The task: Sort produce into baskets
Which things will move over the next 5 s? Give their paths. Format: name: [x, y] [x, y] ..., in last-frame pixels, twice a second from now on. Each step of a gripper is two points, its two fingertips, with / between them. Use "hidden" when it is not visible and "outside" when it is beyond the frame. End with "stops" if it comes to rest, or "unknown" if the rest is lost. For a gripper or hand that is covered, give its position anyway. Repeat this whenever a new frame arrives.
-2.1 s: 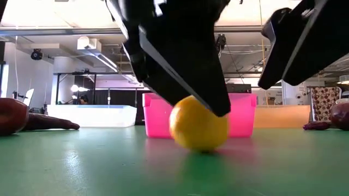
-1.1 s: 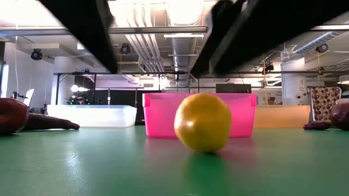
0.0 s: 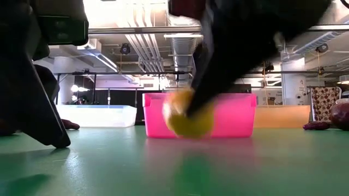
orange: [189, 114] [223, 93] [251, 77] hidden hidden hidden hidden hidden hidden hidden hidden
red apple: [9, 117] [9, 117] [9, 117] [9, 117] [9, 117] [9, 117] [9, 117] [9, 117] [13, 105] [41, 63] [97, 80]
robot's left gripper: [71, 147]/[65, 144] [84, 140]/[71, 148] [52, 131]/[27, 140] [53, 123]/[52, 121] [79, 66]/[86, 49] [44, 51]/[37, 34] [0, 63]/outside [24, 103]/outside [21, 128]/outside [86, 56]/[61, 51] [201, 45]/[212, 31]
robot's right gripper: [182, 103]/[180, 105] [220, 38]/[229, 43] [238, 87]/[255, 86] [238, 108]/[256, 108] [237, 113]/[255, 112] [221, 76]/[240, 81] [214, 18]/[235, 36] [211, 0]/[236, 21] outside/[235, 16] outside outside

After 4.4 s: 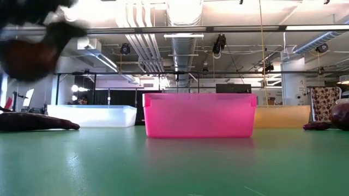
red apple: [29, 60] [85, 77] [141, 94] [197, 111] stops
robot's left gripper: [52, 77]/[15, 78] [195, 34]/[205, 19] [203, 90]/[218, 83] [201, 109]/[216, 107] [197, 106]/[215, 102] [199, 96]/[219, 92] [210, 61]/[229, 51] [227, 24]/[251, 5] [196, 25]/[212, 3] [166, 37]/[176, 17] [142, 11]/outside
robot's right gripper: outside outside outside [236, 59]/[239, 65] [250, 28]/[249, 32] [305, 2]/[297, 16] outside outside outside outside outside/[266, 18]

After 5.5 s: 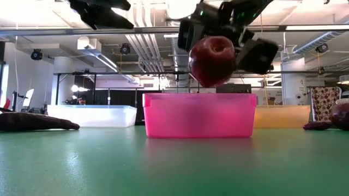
red apple: [212, 61] [204, 113] [193, 113] stops
red apple: [343, 116] [343, 116] [343, 116] [343, 116] [343, 116] [343, 116] [286, 76] [204, 64] hidden hidden hidden
robot's left gripper: [133, 26]/[131, 10] [133, 28]/[130, 13] [134, 30]/[134, 15] [151, 19]/outside [166, 19]/outside [157, 21]/[172, 4] [115, 40]/[121, 28] [123, 43]/[132, 27] [111, 50]/[120, 33] [109, 47]/[119, 32] [127, 40]/[138, 30]
robot's right gripper: [192, 55]/[228, 67] [187, 80]/[228, 93] [210, 39]/[247, 54] [305, 87]/[325, 81] [348, 118]/outside outside [276, 76]/[279, 82] [197, 62]/[199, 67] [194, 114]/[195, 111] [195, 92]/[197, 92] [286, 15]/[281, 48]

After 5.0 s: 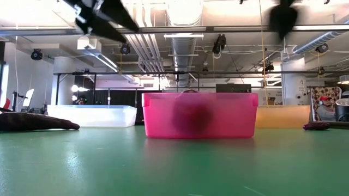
red apple: [193, 113] [193, 113] [193, 113] [193, 113] [193, 113] [193, 113] [193, 113] [193, 113] [185, 113] [179, 113] [180, 113]
red apple: hidden hidden hidden hidden hidden [329, 39] [226, 30] [220, 64] [216, 91] [222, 113] [224, 114]
robot's left gripper: [127, 40]/[138, 30] [141, 36]/[149, 25] [141, 39]/[148, 27] [141, 40]/[148, 28] [142, 39]/[149, 28] [139, 29]/[146, 9] [126, 3]/outside [125, 12]/outside [125, 15]/outside [124, 18]/outside [105, 41]/[120, 10]
robot's right gripper: [286, 15]/[281, 48] outside outside outside outside outside [201, 24]/[210, 44] [200, 55]/[197, 70] [200, 84]/[195, 95] [195, 93]/[192, 105] [194, 75]/[192, 92]

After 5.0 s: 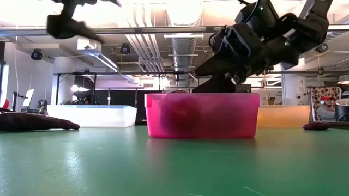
red apple: hidden hidden hidden hidden hidden hidden [111, 36] [134, 50] [159, 66] [172, 79] hidden
robot's left gripper: [105, 41]/[120, 10] [41, 81]/[54, 60] outside outside outside outside [65, 46]/[86, 15] [142, 52]/[159, 30] [150, 75]/[168, 60] [174, 84]/[188, 67] [169, 86]/[186, 68]
robot's right gripper: [194, 75]/[192, 92] [207, 58]/[205, 76] [203, 48]/[205, 67] [201, 46]/[206, 65] [204, 44]/[208, 65] [218, 35]/[217, 57] [246, 1]/[234, 29] outside/[270, 14] outside/[267, 21] outside/[267, 22] outside/[266, 25]

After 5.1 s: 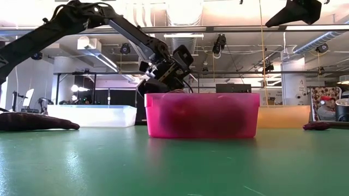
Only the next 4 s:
purple sweet potato: [34, 122] [34, 122] [34, 122] [34, 122] [41, 117] [77, 94] [103, 89] [108, 108] hidden
robot's left gripper: [169, 85]/[186, 68] [158, 74]/[173, 56] [74, 67]/[76, 52] [14, 100]/[10, 104] [24, 118]/[16, 123] [34, 113]/[29, 116] [105, 89]/[104, 92] [103, 115]/[102, 118] [106, 105]/[105, 111]
robot's right gripper: outside/[266, 25] [267, 10]/[269, 31] [274, 16]/[273, 36] [265, 13]/[267, 35] [220, 11]/[233, 34] [204, 9]/[220, 30] outside/[209, 16] outside/[222, 6] outside/[225, 9]

